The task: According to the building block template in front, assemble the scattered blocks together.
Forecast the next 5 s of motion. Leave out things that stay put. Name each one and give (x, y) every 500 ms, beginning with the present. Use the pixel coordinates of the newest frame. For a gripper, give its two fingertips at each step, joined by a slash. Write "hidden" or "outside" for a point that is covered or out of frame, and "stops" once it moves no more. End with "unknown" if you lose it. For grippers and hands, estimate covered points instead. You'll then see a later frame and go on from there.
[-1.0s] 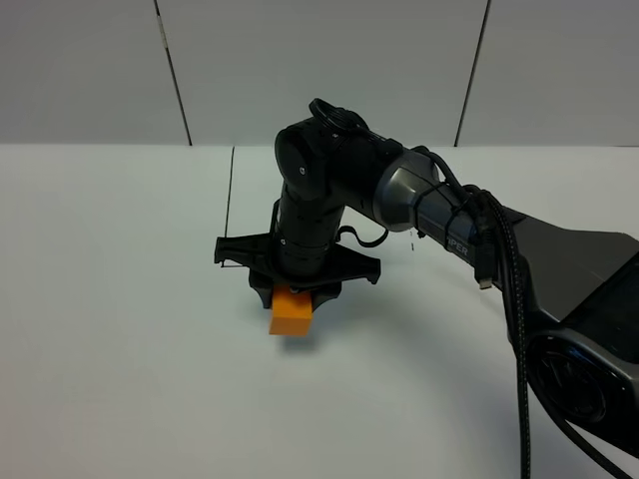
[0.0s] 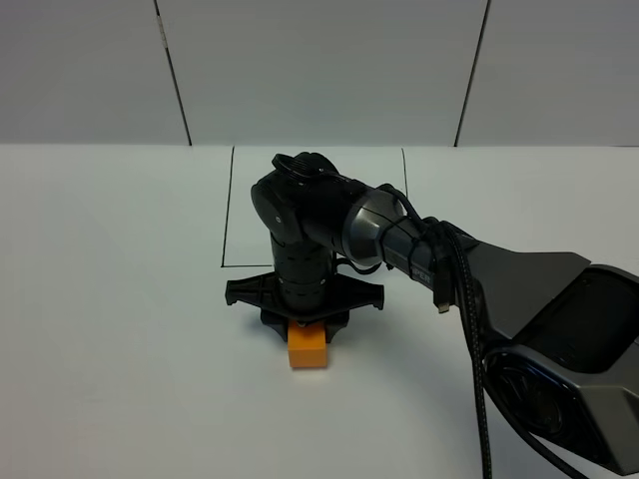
black robot gripper: (286, 342)/(329, 343) (283, 353)/(331, 354) (264, 352)/(347, 354) (252, 324)/(349, 328) (281, 217)/(383, 232) (399, 204)/(501, 224) (471, 232)/(581, 254) outside outside outside outside

